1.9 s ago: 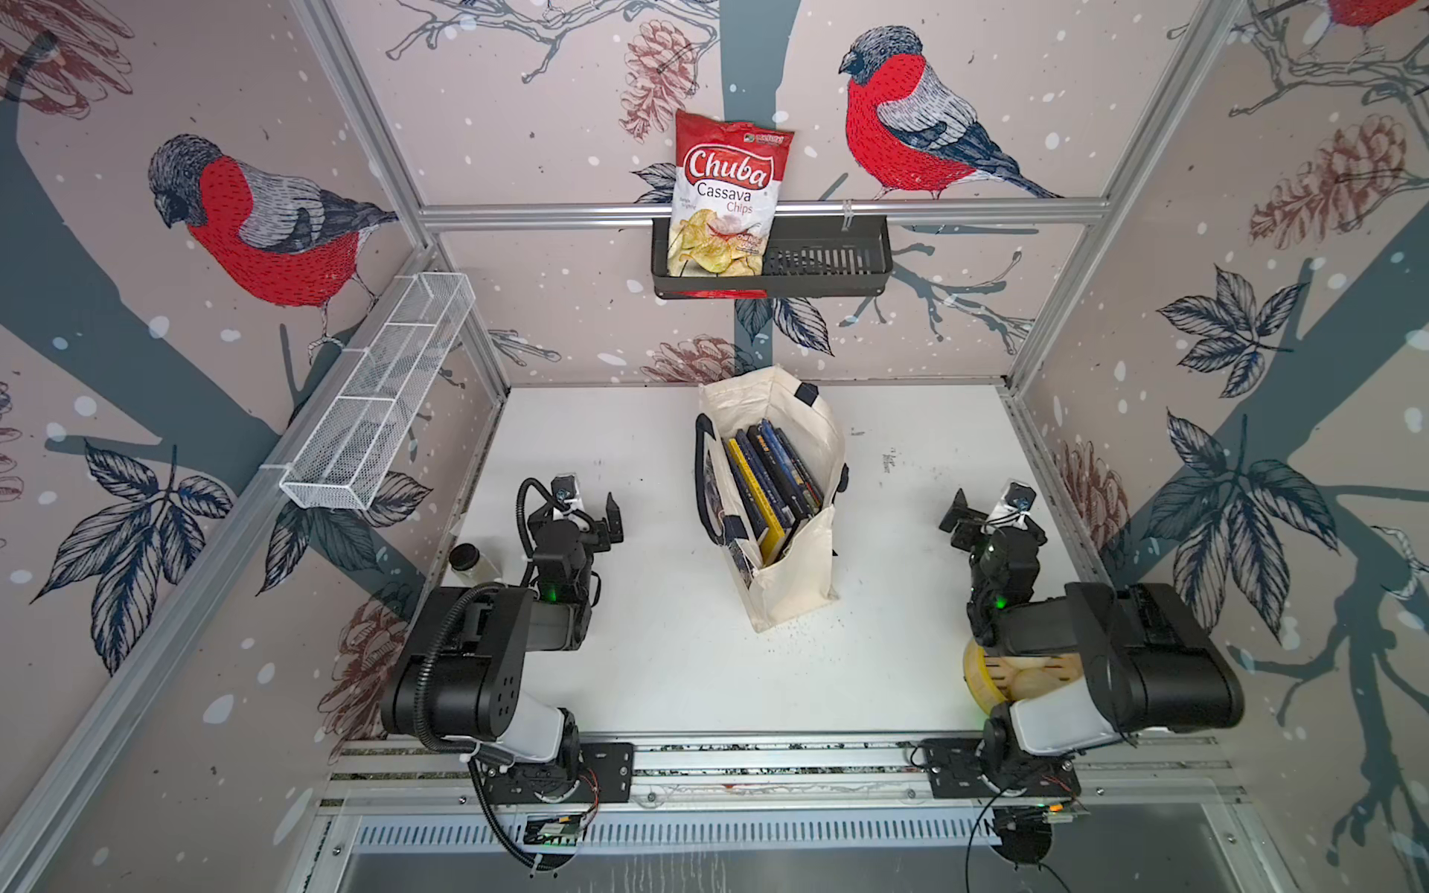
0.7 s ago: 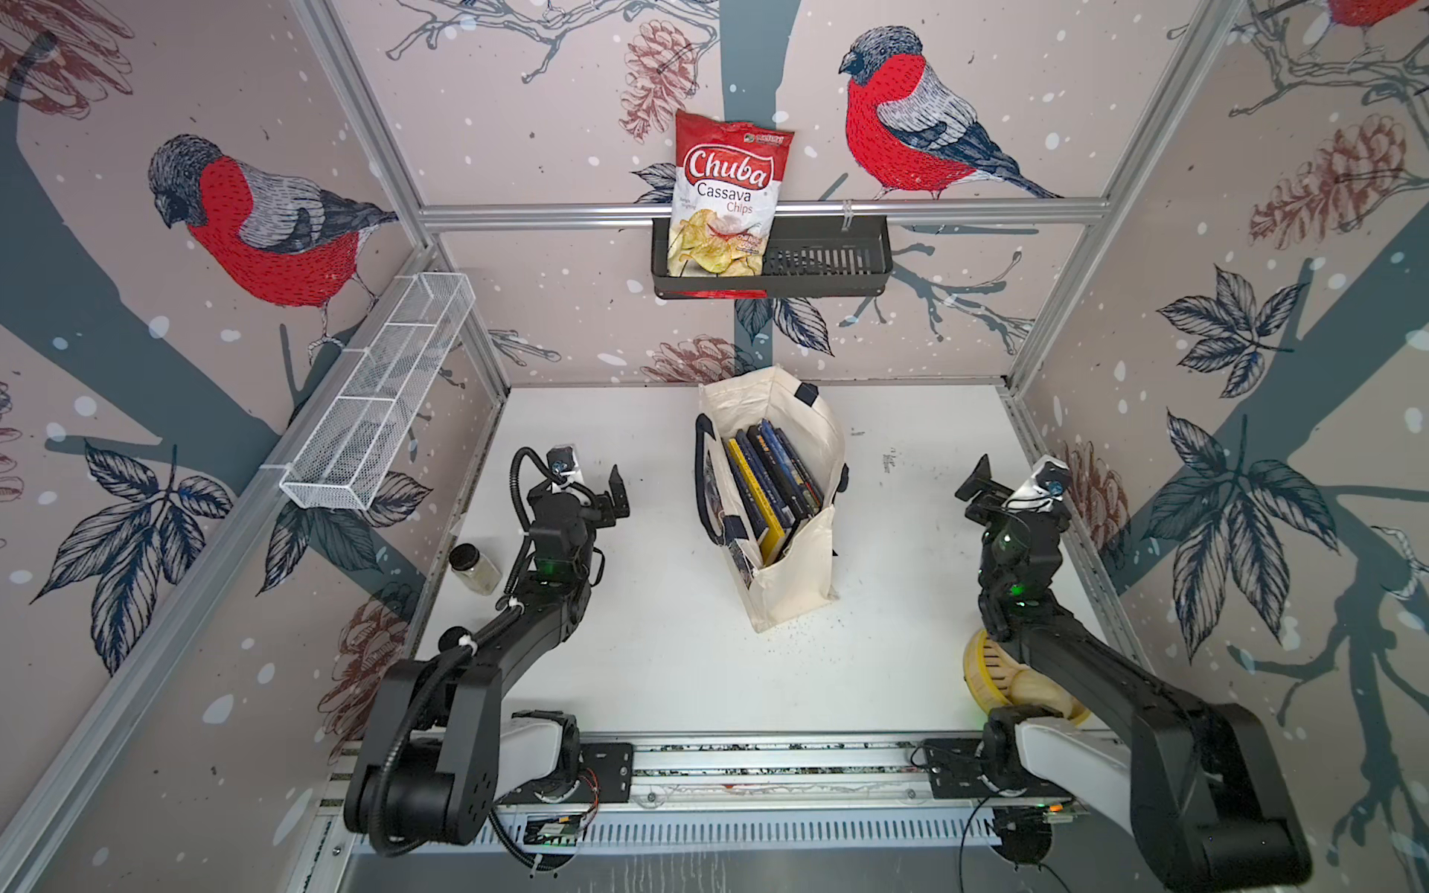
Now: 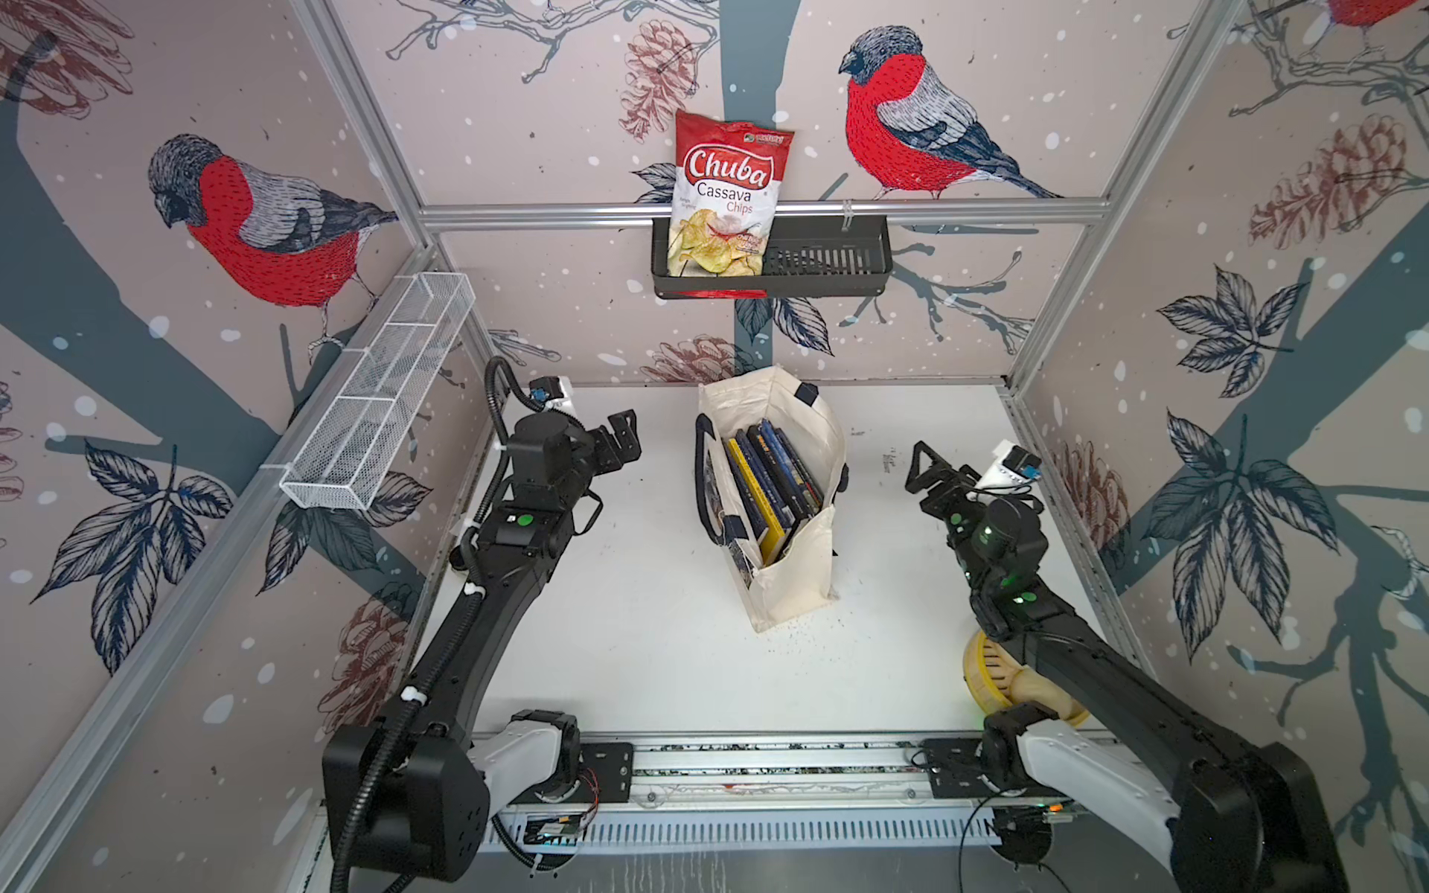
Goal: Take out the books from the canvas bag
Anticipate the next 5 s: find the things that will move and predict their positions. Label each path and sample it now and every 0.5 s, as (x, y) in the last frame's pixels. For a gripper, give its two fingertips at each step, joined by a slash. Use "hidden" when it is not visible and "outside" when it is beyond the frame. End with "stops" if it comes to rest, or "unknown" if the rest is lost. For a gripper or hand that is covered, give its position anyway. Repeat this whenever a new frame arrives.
dark purple book: (766, 489) (766, 489) (766, 489) (766, 489) (766, 489) (766, 489) (767, 489) (768, 489) (755, 488) (737, 497) (739, 500)
robot's left gripper: (578, 429)/(632, 413) (635, 386)/(692, 384) (689, 366)/(745, 376) (700, 382)/(753, 395) (709, 387)/(750, 397) (705, 375)/(755, 390) (706, 383)/(748, 399) (725, 395)/(731, 397) (683, 402)/(687, 402) (670, 467)/(674, 466) (646, 442)/(706, 431)
robot's right gripper: (920, 444)/(961, 466) (873, 460)/(922, 474) (856, 486)/(907, 497) (842, 499)/(893, 508) (826, 508)/(874, 519) (818, 509)/(861, 525) (808, 515)/(851, 531) (815, 516)/(856, 533) (782, 526)/(822, 544) (796, 484)/(837, 516) (797, 486)/(844, 511)

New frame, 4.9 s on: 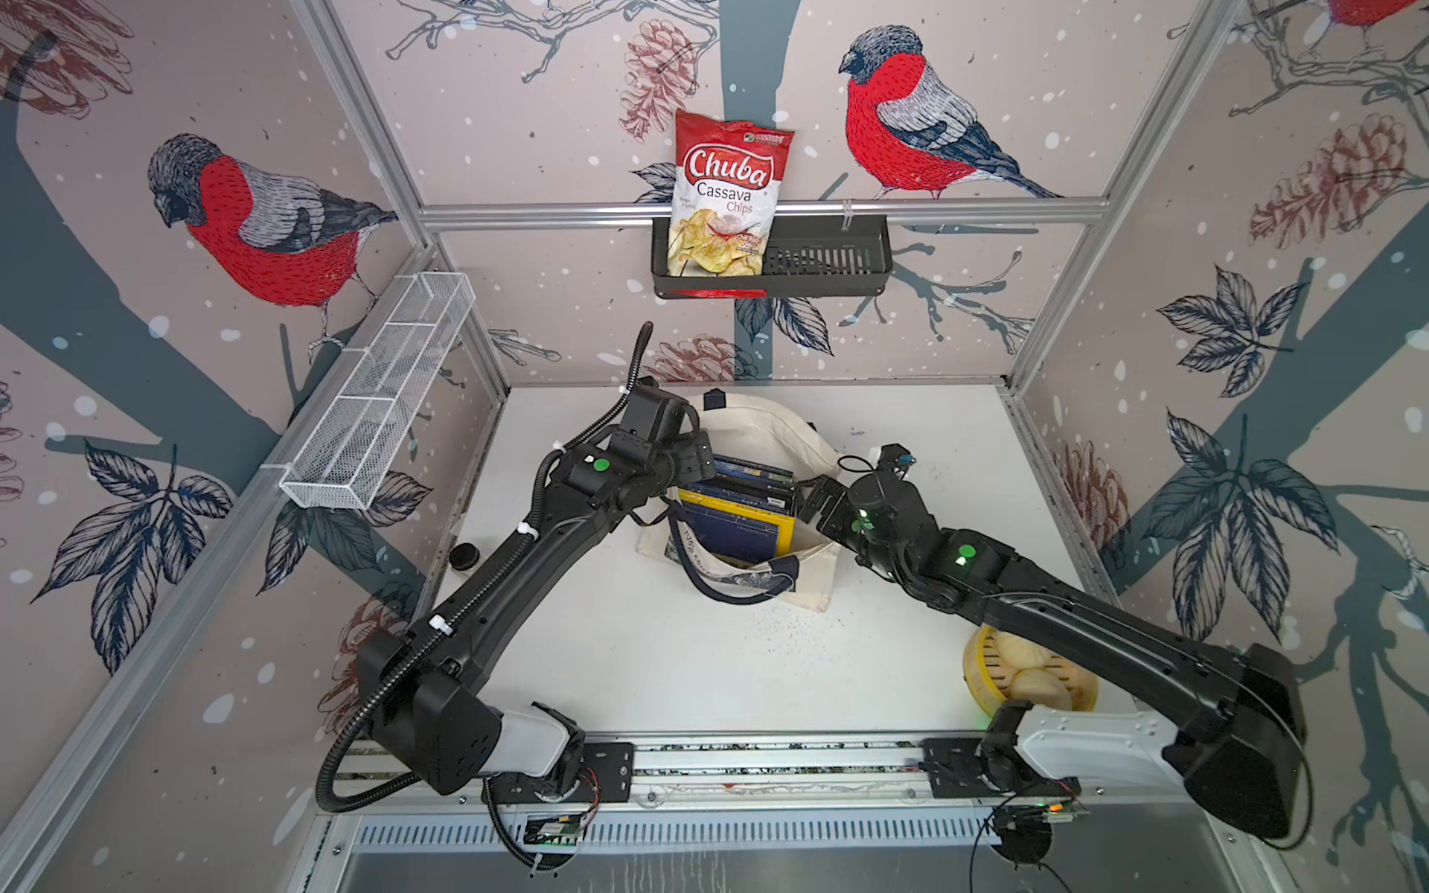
robot's left gripper: (653, 461)/(706, 449) (630, 437)/(691, 434) (647, 445)/(685, 445) (673, 445)/(676, 445) (699, 425)/(702, 425) (670, 480)/(674, 480) (669, 525)/(673, 525) (664, 524)/(667, 524) (678, 528)/(681, 528) stops
robot's right gripper: (797, 487)/(842, 514) (808, 491)/(857, 512) (819, 506)/(868, 525) (816, 508)/(865, 526) (781, 490)/(825, 509) (720, 555)/(762, 577) (730, 559)/(765, 590) (714, 521)/(746, 547) (743, 509)/(783, 532) (771, 506)/(820, 527) (780, 539)/(816, 561)

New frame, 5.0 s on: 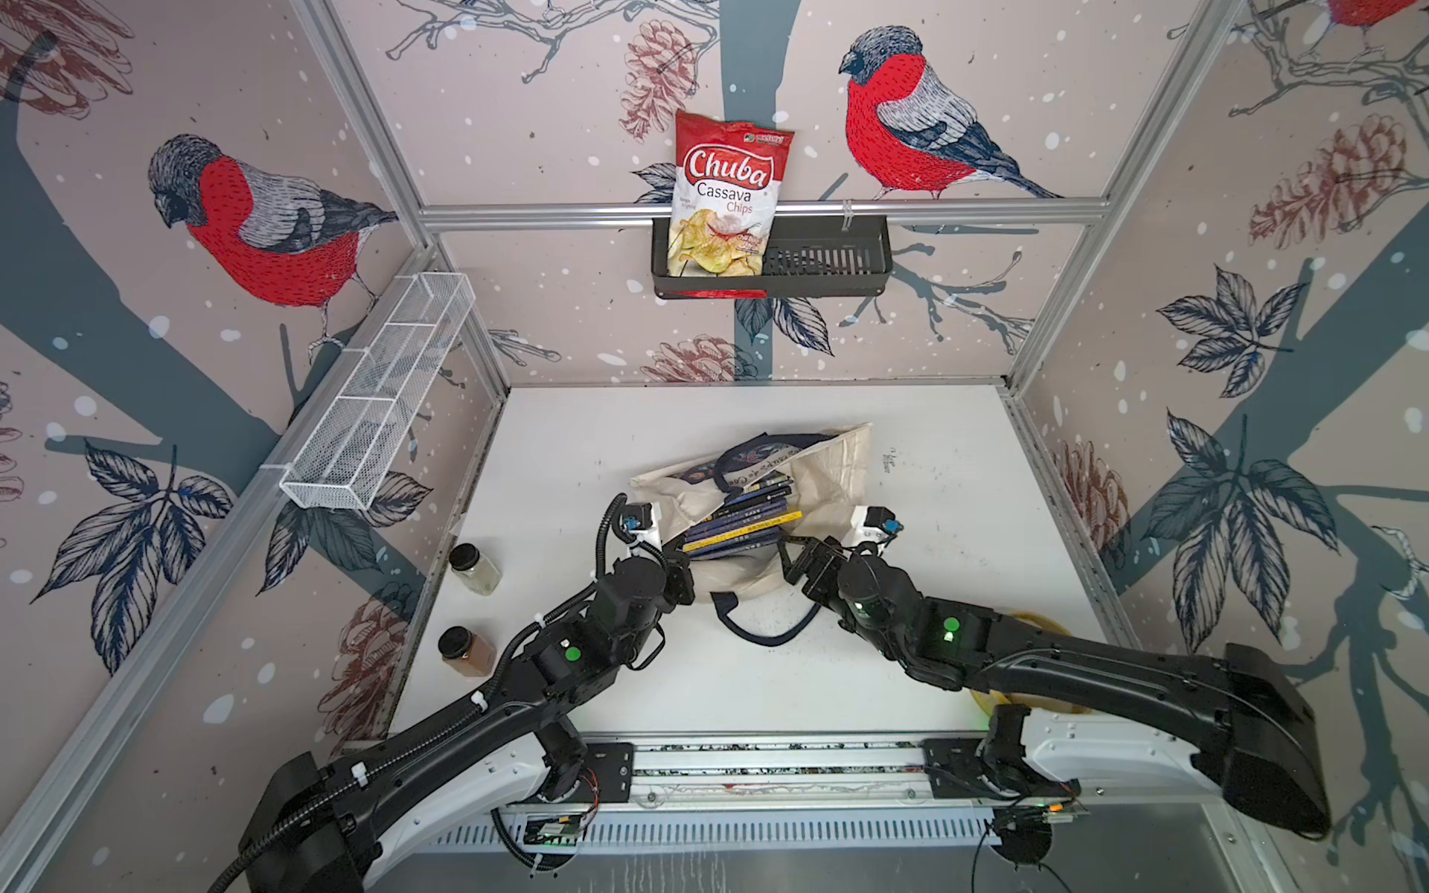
robot's right gripper: (780, 539)/(816, 561) (747, 528)/(778, 550) (724, 548)/(750, 568) (734, 550)/(757, 572) (729, 554)/(753, 574) (730, 557)/(751, 575) (738, 536)/(756, 556) (743, 527)/(758, 546) (747, 534)/(759, 549) (747, 524)/(757, 537) (745, 524)/(750, 531)

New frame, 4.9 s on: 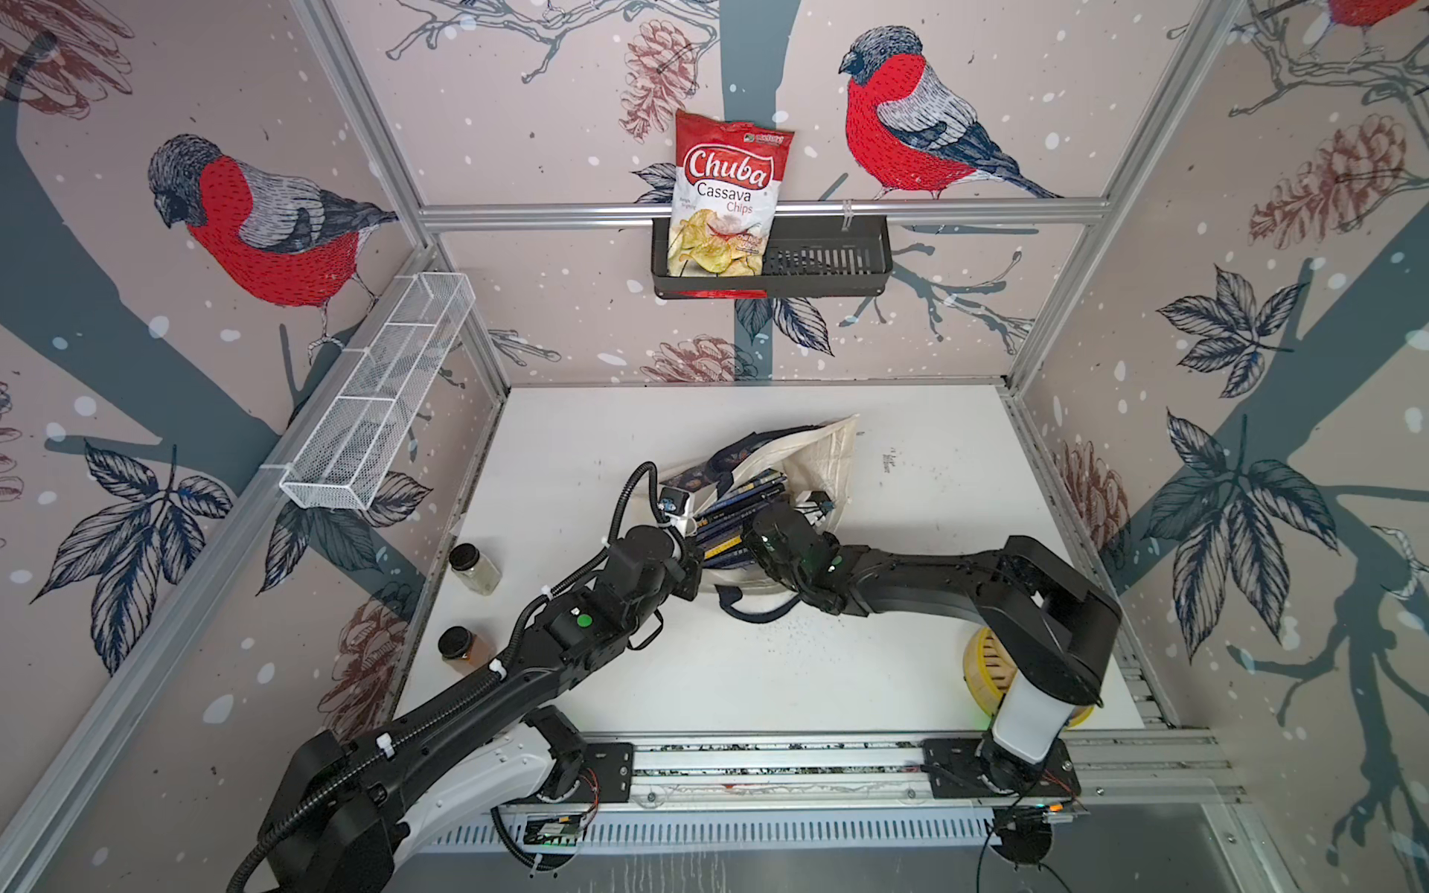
yellow book: (739, 534) (748, 525) (802, 461) (857, 397) (911, 333) (931, 395) (911, 426) (904, 446) stops
robot's right gripper: (745, 523)/(749, 530) (753, 515)/(758, 520) (761, 494)/(767, 497) (771, 438)/(777, 440) (925, 343)/(929, 347) (941, 389)/(944, 394) (925, 423)/(927, 429) (927, 452)/(932, 466) (921, 450)/(937, 492) (878, 443)/(904, 480) (797, 519)/(825, 540)

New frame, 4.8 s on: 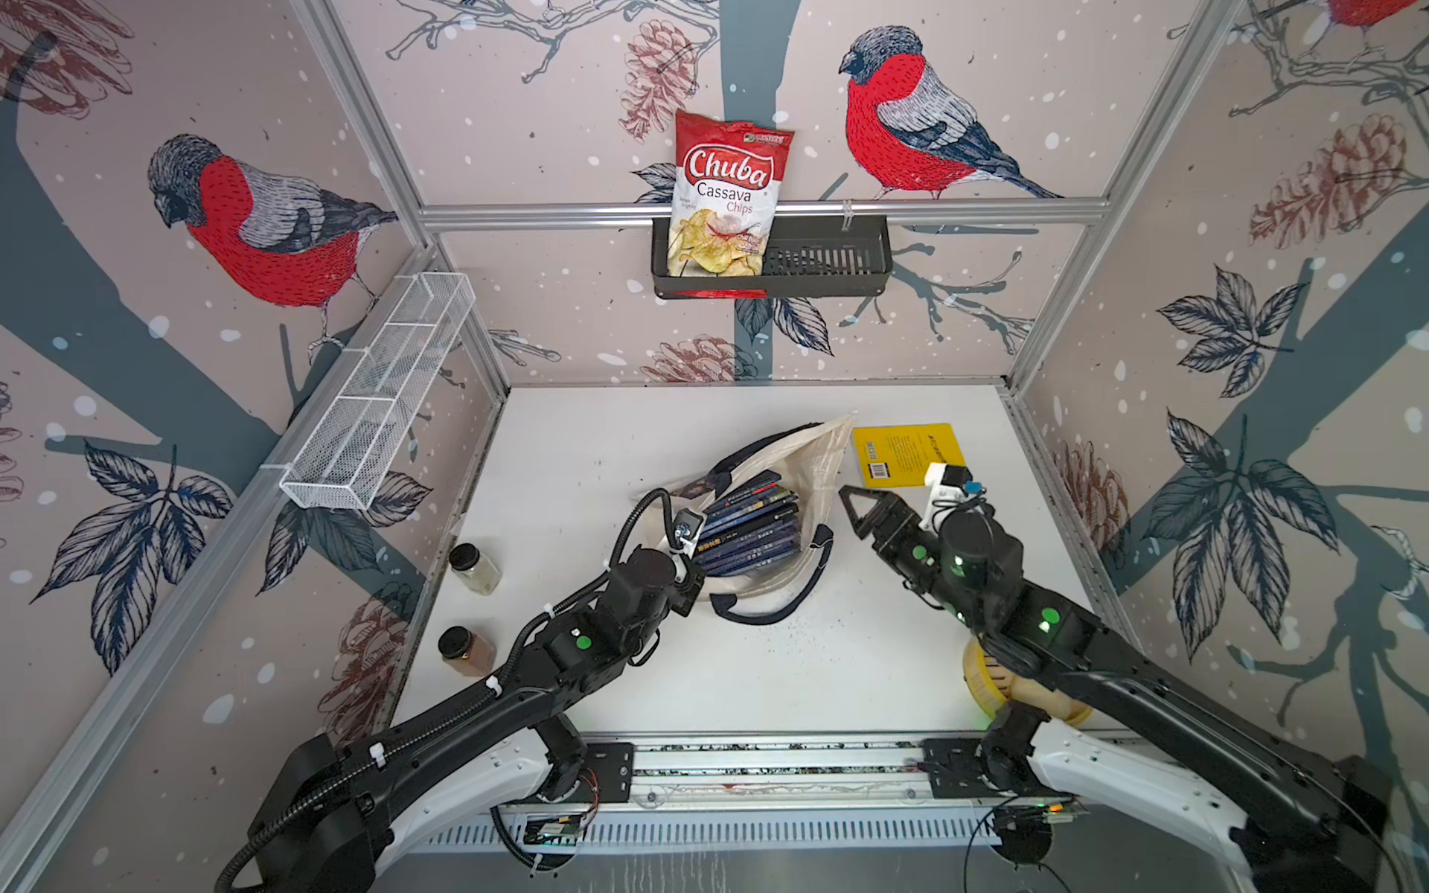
dark purple book: (748, 536) (748, 538) (748, 548) (749, 550) (750, 547) (750, 542) (750, 536) (765, 507) (794, 463) (893, 453) (931, 477)
robot's right gripper: (842, 489)/(867, 514) (755, 521)/(783, 538) (738, 551)/(763, 573) (754, 556)/(767, 569) (764, 542)/(770, 549) (772, 535)/(780, 543) (765, 527)/(766, 528) (777, 525)/(781, 527) (816, 461)/(819, 463) (995, 401)/(998, 404) (952, 474)/(954, 478)

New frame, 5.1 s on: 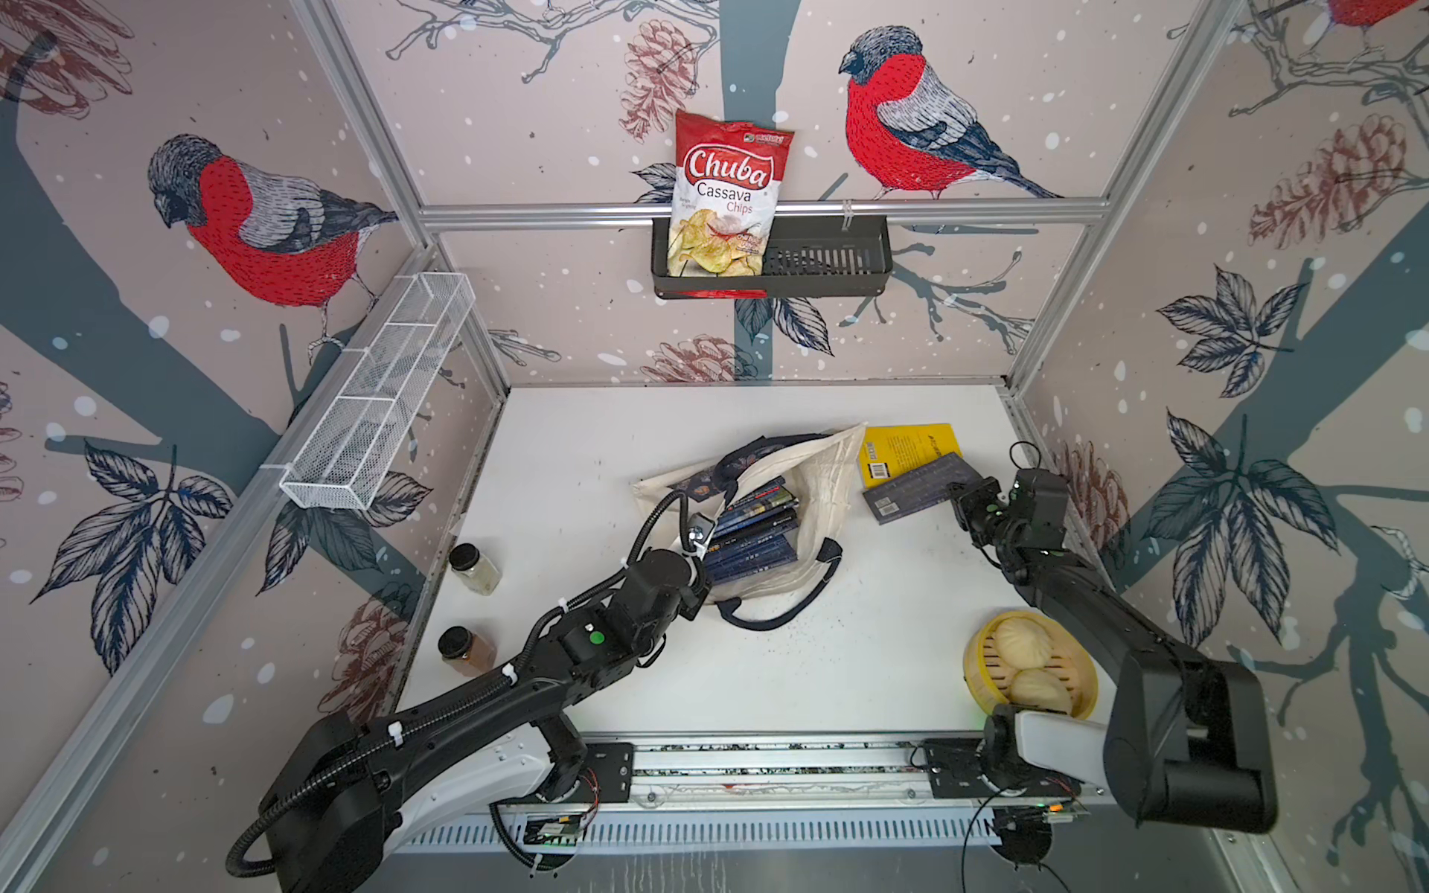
dark purple book: (924, 487) (924, 516) stops
robot's right gripper: (949, 485)/(951, 489) (952, 524)/(953, 529) (949, 531)/(950, 536) (947, 521)/(954, 547) (948, 510)/(963, 560) (891, 482)/(914, 518) (771, 499)/(803, 518) (737, 551)/(768, 568) (758, 552)/(777, 568) (758, 517)/(775, 533) (761, 491)/(776, 508)

